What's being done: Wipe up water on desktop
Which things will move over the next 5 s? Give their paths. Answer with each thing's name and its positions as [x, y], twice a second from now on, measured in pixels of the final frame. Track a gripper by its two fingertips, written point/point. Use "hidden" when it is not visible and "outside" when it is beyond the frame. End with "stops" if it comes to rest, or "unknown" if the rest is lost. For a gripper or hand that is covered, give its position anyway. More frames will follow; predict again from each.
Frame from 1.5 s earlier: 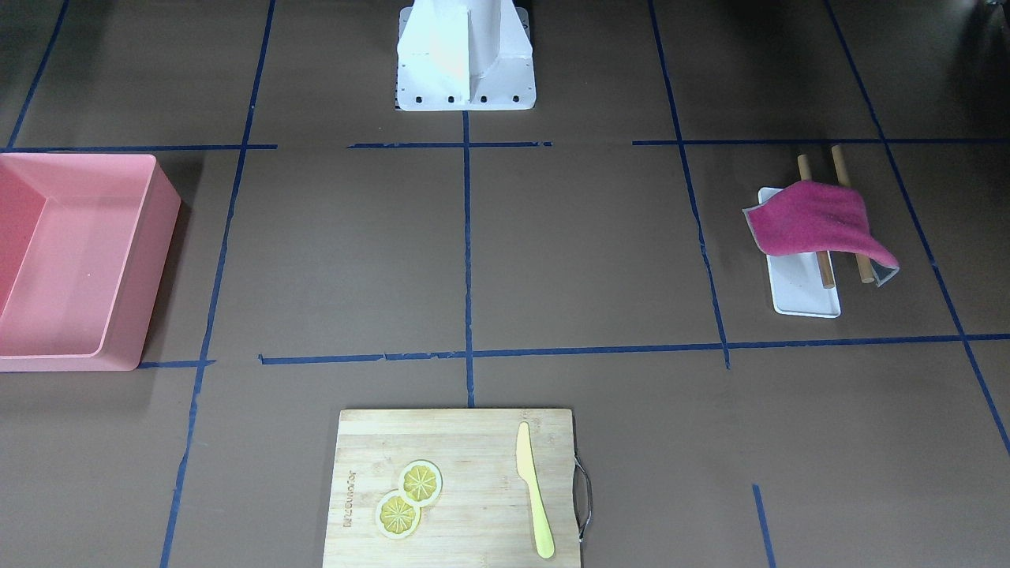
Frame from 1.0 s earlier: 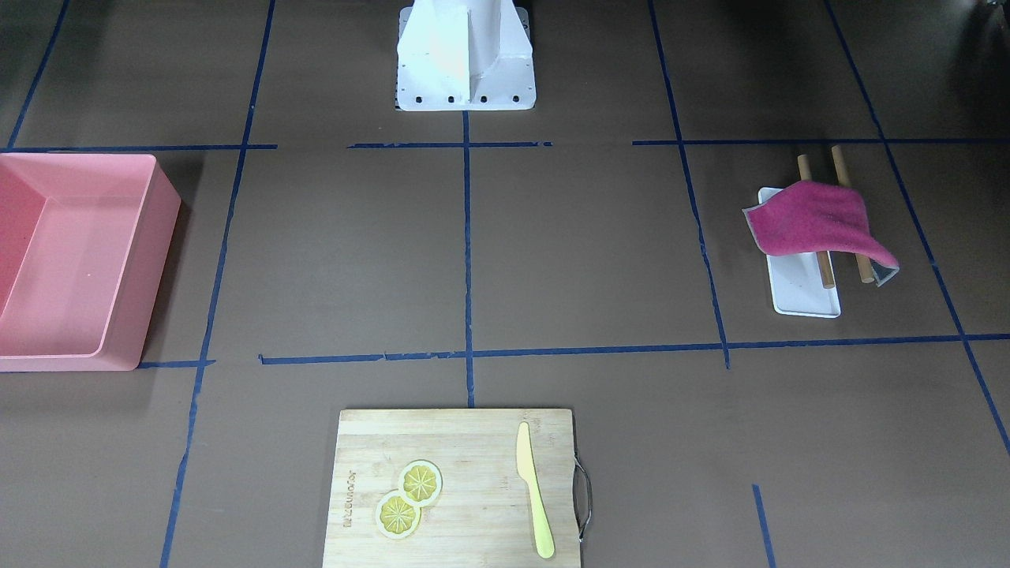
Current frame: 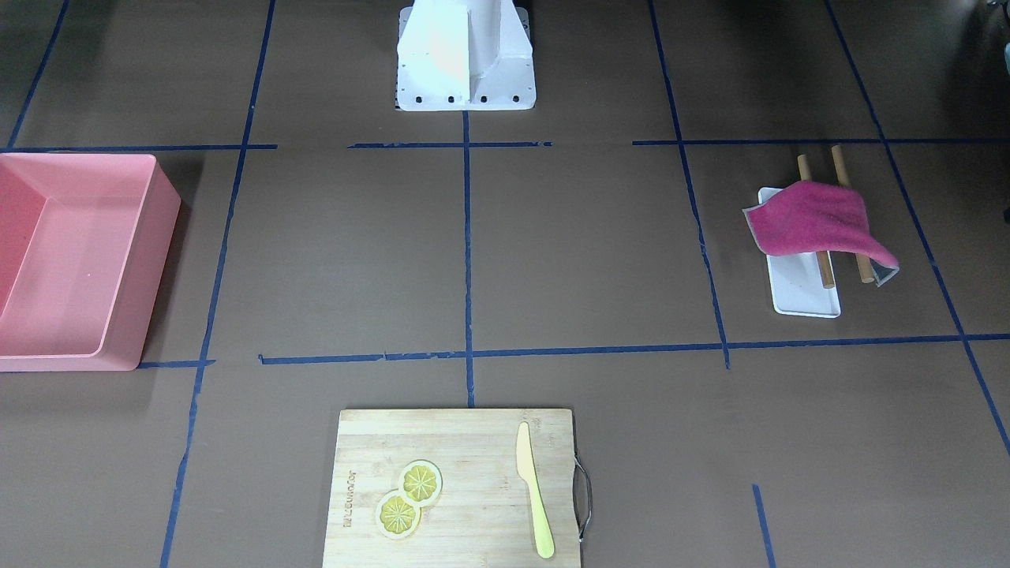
pink cloth: [816, 222] [816, 222] [816, 222] [816, 222] [817, 224] [819, 226] [811, 227] [726, 222] [640, 217] [571, 212] [519, 208]
robot's left gripper: outside [998, 239]/[938, 225] [932, 232]/[872, 224] [897, 235]/[842, 227] [878, 234]/[846, 230] [863, 233]/[861, 233] [862, 224]/[859, 224] [807, 226]/[805, 226] [674, 210]/[673, 212] [597, 198]/[596, 201] [545, 192]/[545, 195]
robot's right gripper: outside outside outside outside outside outside outside outside [36, 212]/outside [151, 190]/[93, 242] [341, 153]/[294, 205]

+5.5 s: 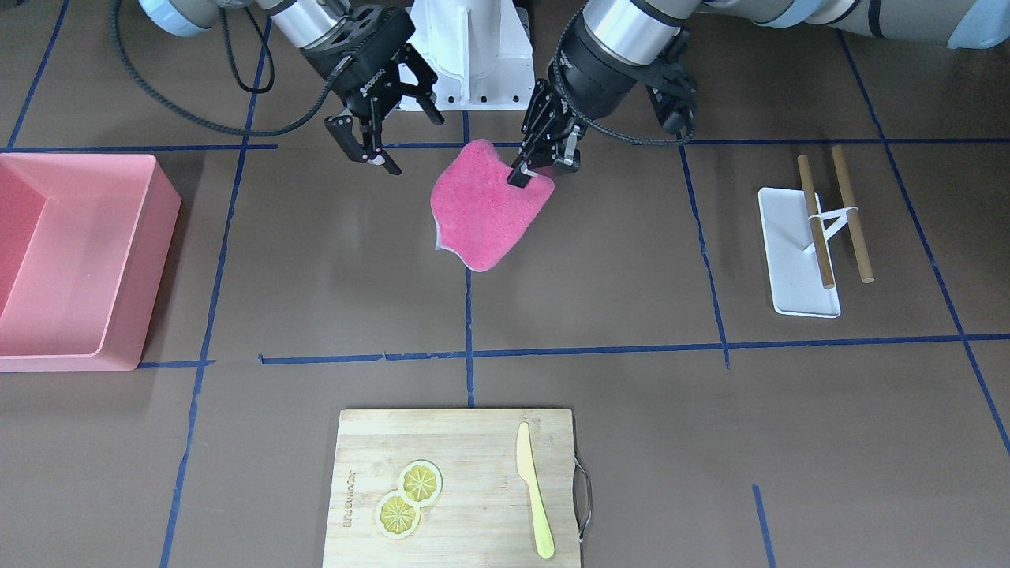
pink cloth: [486, 205] [471, 176] [455, 147] [452, 137] [436, 148] [409, 167] [382, 186] [355, 196] [333, 204] [330, 206] [320, 224]
robot's left gripper: [513, 182]/[514, 184] [475, 133]/[475, 135] [467, 118]/[467, 120] [467, 116]/[466, 119] [475, 95]/[468, 118] [538, 105]/[509, 135] [624, 146]/[579, 165] [737, 143]/[675, 143] [874, 152]/[806, 142] outside/[971, 151] outside
robot's right gripper: [440, 127]/[400, 174] [456, 119]/[417, 165] [456, 120]/[420, 162] [445, 142]/[441, 146] [443, 145]/[442, 146] [428, 159]/[427, 160] [379, 176]/[378, 177] [339, 177]/[338, 178] [327, 179]/[325, 180] [324, 181]/[322, 181] [313, 185]/[312, 185]

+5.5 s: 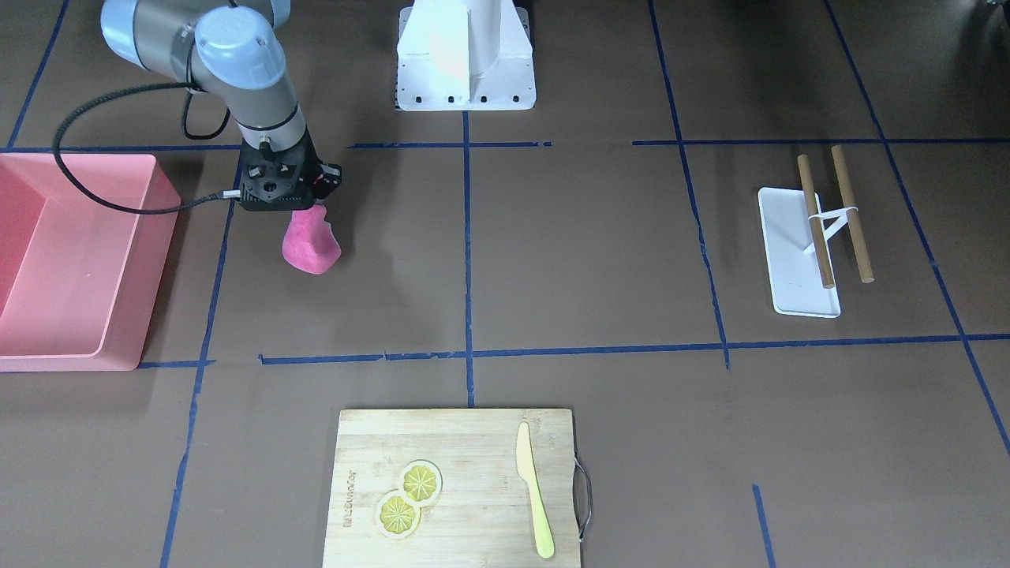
pink cloth: [311, 241] [348, 247] [386, 253] [393, 255] [367, 255] [341, 254] [348, 260] [358, 267] [403, 264] [310, 247] [195, 229]
robot's right gripper: [311, 208]/[309, 208] [321, 228]/[320, 228] [369, 226]/[368, 226] [449, 229]/[448, 229] [448, 228]/[446, 228] [351, 228]/[350, 228] [283, 233]/[281, 233] [358, 240]/[356, 240] [411, 237]/[409, 237] [375, 237]/[374, 236] [248, 200]/[246, 200]

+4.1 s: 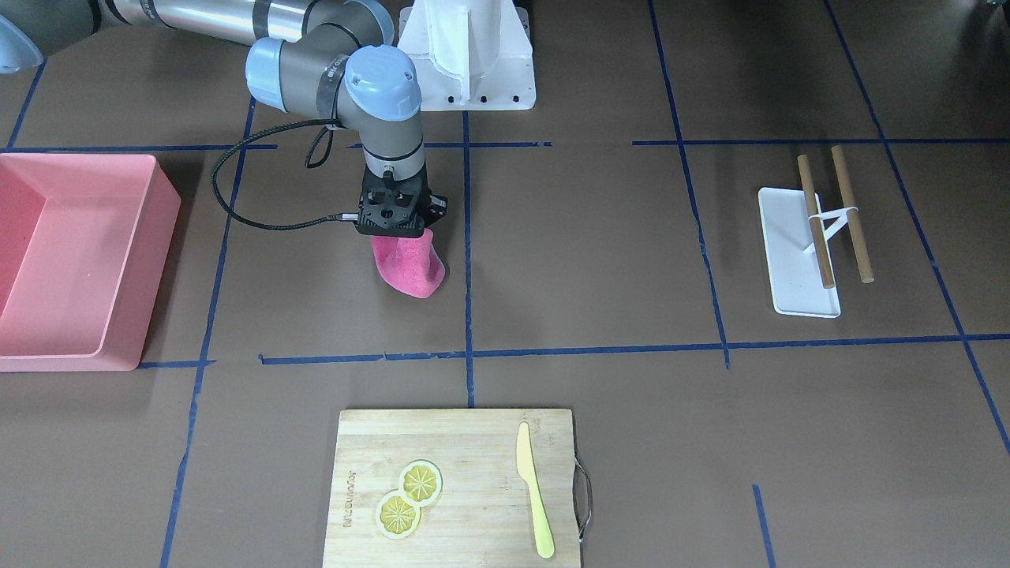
pink cloth: [409, 263] [294, 245] [180, 226] [89, 218] [23, 223] [37, 244] [68, 267] stops
robot's right gripper: [411, 237]/[409, 237] [365, 233]/[363, 233] [224, 197]/[222, 197] [13, 179]/[11, 179] outside outside outside outside outside outside outside

